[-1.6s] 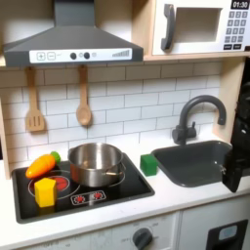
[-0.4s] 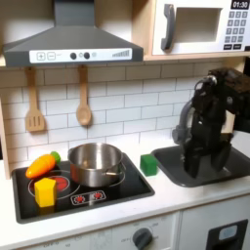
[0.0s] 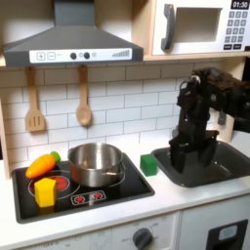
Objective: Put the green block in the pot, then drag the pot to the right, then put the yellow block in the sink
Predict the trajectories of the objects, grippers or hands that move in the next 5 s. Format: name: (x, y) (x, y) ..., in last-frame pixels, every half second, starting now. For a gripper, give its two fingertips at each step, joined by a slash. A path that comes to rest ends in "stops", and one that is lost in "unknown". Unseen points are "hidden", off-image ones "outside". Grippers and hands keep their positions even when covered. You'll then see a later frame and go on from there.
green block: (149, 165) (149, 165) (149, 165) (149, 165) (149, 165) (149, 165) (149, 165) (149, 165) (149, 165) (151, 165) (154, 159)
gripper: (179, 169)/(200, 163) (165, 161)/(185, 156) (157, 154)/(176, 150) (152, 150)/(171, 147) (144, 149)/(161, 145) (141, 154)/(158, 150) (140, 159)/(157, 155) (140, 162)/(157, 158) (139, 169)/(156, 165) (143, 170)/(153, 167) (146, 167)/(155, 165)

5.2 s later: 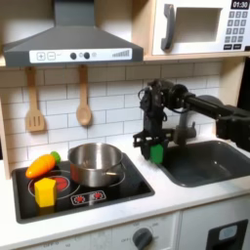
green block: (155, 153) (149, 138) (138, 127) (121, 133) (111, 135) (105, 150) (100, 165) (98, 166) stops
gripper: (147, 157)/(156, 155) (142, 142)/(151, 140) (128, 131)/(137, 129) (110, 133)/(119, 132) (99, 136)/(107, 134) (92, 141)/(101, 139) (86, 143)/(103, 140) (87, 151)/(105, 148) (94, 156)/(106, 153) (107, 156)/(107, 156) (110, 159)/(110, 159)

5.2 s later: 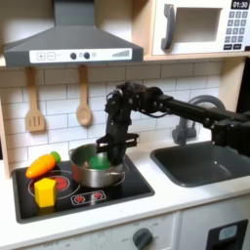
green block: (100, 166) (106, 167) (112, 167) (117, 168) (119, 168) stops
steel pot: (98, 165) (105, 167) (112, 167) (117, 168) (120, 168) stops
gripper: (113, 161)/(113, 161) (121, 163)/(121, 163) (128, 163)/(128, 163) (131, 163)/(131, 163) (138, 162)/(138, 162) (129, 156)/(134, 154) (115, 155)/(133, 151) (110, 153)/(128, 148) (99, 152)/(117, 147) (90, 155)/(108, 149) (81, 160)/(97, 153)

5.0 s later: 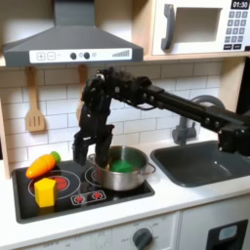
gripper: (81, 160)/(97, 153) (75, 167)/(92, 159) (66, 178)/(83, 169) (59, 181)/(76, 171) (52, 181)/(70, 172) (46, 183)/(63, 174) (42, 187)/(59, 177) (40, 188)/(57, 179) (42, 188)/(59, 179) (39, 192)/(56, 183) (38, 193)/(55, 185)

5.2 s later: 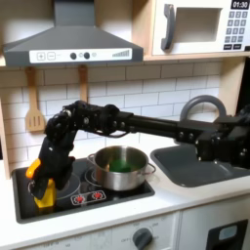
yellow block: (45, 193) (44, 194) (55, 188) (67, 170) (88, 154) (119, 146) (143, 142) (167, 139) (176, 149) (181, 163) (186, 176)
gripper: (38, 193)/(54, 185) (41, 193)/(53, 187) (50, 188)/(63, 182) (59, 172)/(71, 167) (84, 152)/(96, 148) (114, 146)/(126, 142) (141, 141)/(154, 138) (160, 138)/(174, 135) (181, 135)/(194, 133) (187, 136)/(200, 135) (185, 140)/(203, 138)

